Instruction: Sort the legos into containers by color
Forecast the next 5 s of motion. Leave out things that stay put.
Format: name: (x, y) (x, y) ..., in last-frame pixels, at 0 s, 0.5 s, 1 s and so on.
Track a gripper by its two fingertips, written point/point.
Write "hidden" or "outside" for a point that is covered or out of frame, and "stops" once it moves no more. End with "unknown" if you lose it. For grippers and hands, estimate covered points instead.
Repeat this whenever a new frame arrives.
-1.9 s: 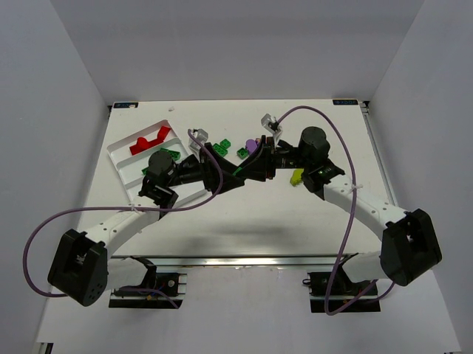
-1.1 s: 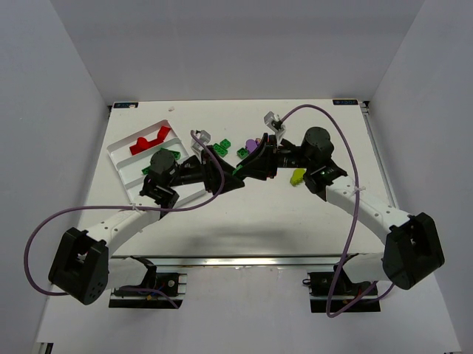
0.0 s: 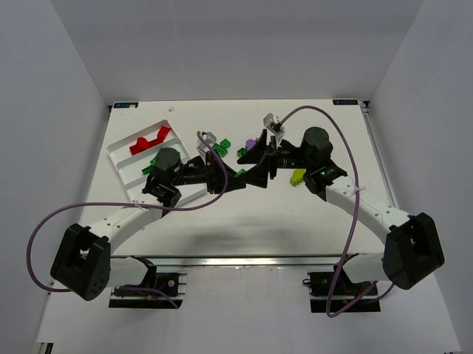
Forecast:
small green lego brick: (240, 173) (232, 161) hidden hidden (134, 170) (134, 170) (134, 170) (134, 170) hidden hidden hidden
robot's left gripper: (245, 180)/(246, 184) (223, 159)/(226, 161) (148, 156)/(153, 153) (130, 167)/(143, 161) (128, 156)/(147, 144) (152, 140)/(169, 132) (150, 136)/(169, 130) (150, 136)/(169, 130) (161, 136)/(179, 132) (169, 135)/(187, 133) (188, 144)/(203, 143)
robot's right gripper: (236, 177)/(237, 161) (251, 161)/(262, 142) (257, 160)/(258, 159) (261, 159)/(262, 156) (262, 157)/(271, 141) (246, 150)/(252, 142) (240, 164)/(250, 157) (242, 160)/(253, 152) (240, 156)/(247, 150) (240, 157)/(245, 152) (239, 163)/(243, 158)

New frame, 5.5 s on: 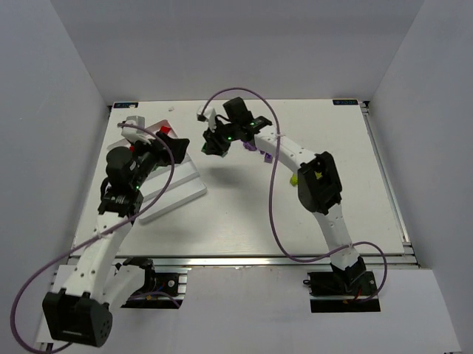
robot's left gripper: (167, 139)/(188, 139) (157, 140)/(179, 140) (158, 142)/(180, 141) (168, 144)/(183, 144) (196, 150)/(213, 147) (209, 138)/(227, 139) (218, 134)/(234, 141) (220, 136)/(231, 142) (221, 137)/(232, 143) (220, 139)/(230, 145) (223, 143)/(229, 146)
robot's right gripper: (206, 153)/(208, 146) (175, 153)/(177, 146) (174, 154)/(179, 142) (191, 149)/(192, 146) (254, 172)/(264, 152) (271, 174)/(276, 160) (272, 177)/(274, 168) (272, 177)/(274, 168) (277, 174)/(278, 165) stops

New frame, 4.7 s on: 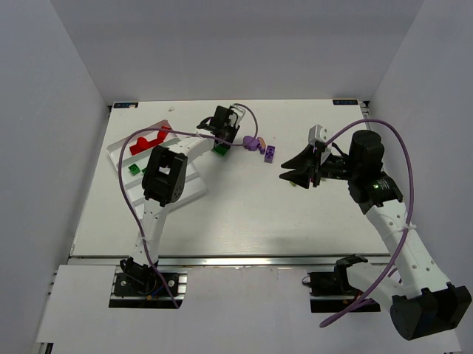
robot's left gripper: (222, 141)/(228, 144) (215, 136)/(223, 139) (160, 140)/(168, 139) (156, 141)/(169, 139) (188, 140)/(204, 140) (207, 149)/(224, 141) (207, 152)/(224, 143) (206, 158)/(223, 151) (211, 157)/(227, 153) (217, 156)/(224, 154) (217, 153)/(224, 153)
robot's right gripper: (279, 175)/(280, 165) (279, 173)/(279, 172) (278, 171)/(278, 171) (278, 171)/(278, 170) (276, 178)/(283, 157) (279, 174)/(290, 153) (283, 171)/(295, 150) (287, 169)/(300, 147) (288, 171)/(301, 149) stops

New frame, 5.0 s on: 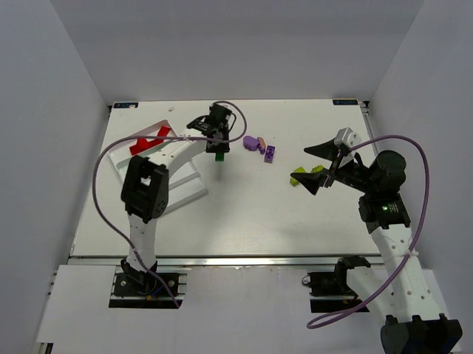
long green lego brick: (220, 154) (162, 147) (150, 156) (147, 159) hidden hidden hidden hidden hidden hidden (147, 159)
small lime lego brick: (316, 173) (316, 173) (316, 173) (316, 173) (316, 173) (316, 173) (316, 173) (316, 173) (315, 173) (296, 176) (274, 182)
small lime lego brick: (322, 173) (322, 173) (322, 173) (322, 173) (322, 173) (322, 173) (322, 173) hidden hidden hidden (282, 183)
robot's left gripper: (216, 150)/(223, 150) (152, 145)/(159, 143) (146, 152)/(154, 150) (141, 151)/(160, 145) (156, 138)/(173, 128) (170, 142)/(184, 135) (173, 142)/(186, 136) (175, 143)/(188, 137) (177, 144)/(191, 138) (203, 152)/(217, 152) (225, 158)/(237, 168)
robot's right gripper: (291, 172)/(304, 149) (291, 174)/(303, 150) (291, 174)/(303, 150) (292, 173)/(304, 150) (294, 162)/(306, 146) (313, 171)/(326, 155) (325, 173)/(332, 157) (320, 181)/(325, 167) (321, 179)/(324, 172) (318, 172)/(321, 165) (282, 189)/(282, 180)

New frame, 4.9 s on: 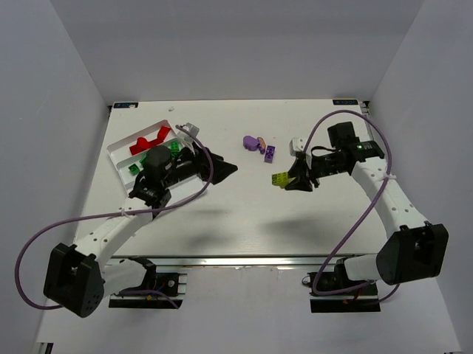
small lime lego brick: (277, 179) (256, 196) (250, 199) (250, 199) (250, 199) (248, 198) (246, 190) (196, 141) hidden (176, 170) (180, 173)
small lime lego brick: (285, 180) (264, 197) (257, 200) (257, 200) (256, 201) (255, 202) (253, 201) (256, 205) (254, 204) (254, 204) (235, 197)
robot's left gripper: (224, 158)/(237, 167) (235, 169)/(243, 189) (238, 172)/(245, 193) (241, 178)/(248, 199) (245, 186)/(252, 205) (250, 196)/(252, 204) (244, 187)/(246, 194) (196, 141)/(203, 143) (170, 159)/(178, 157) (167, 167)/(178, 164) (161, 161)/(179, 157)
robot's right gripper: (284, 187)/(284, 178) (259, 208)/(255, 200) (257, 209)/(254, 201) (257, 208)/(255, 200) (256, 210)/(254, 202) (255, 210)/(253, 202) (253, 208)/(251, 199) (255, 212)/(253, 204) (254, 210)/(253, 202) (254, 210)/(253, 201) (240, 207)/(240, 199)

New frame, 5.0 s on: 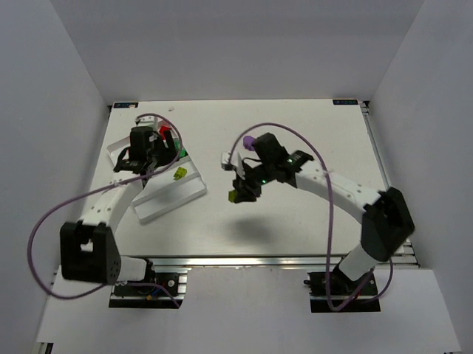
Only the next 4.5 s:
small lime lego brick: (234, 196) (193, 172) (175, 173) (159, 184) stops
robot's left gripper: (158, 156)/(177, 152) (134, 140)/(155, 134) (133, 141)/(154, 136) (132, 141)/(155, 135) (166, 140)/(176, 139) (192, 153)/(204, 153) (189, 151)/(202, 151) (189, 152)/(202, 152) (190, 152)/(202, 152) (205, 154)/(216, 156)
robot's right gripper: (234, 201)/(234, 192) (186, 182)/(187, 174) (175, 175)/(178, 168) (173, 179)/(180, 163) (240, 154)/(251, 140) (288, 173)/(304, 164) (291, 172)/(310, 164) (292, 182)/(310, 174) (292, 182)/(306, 175) (287, 184)/(297, 172)

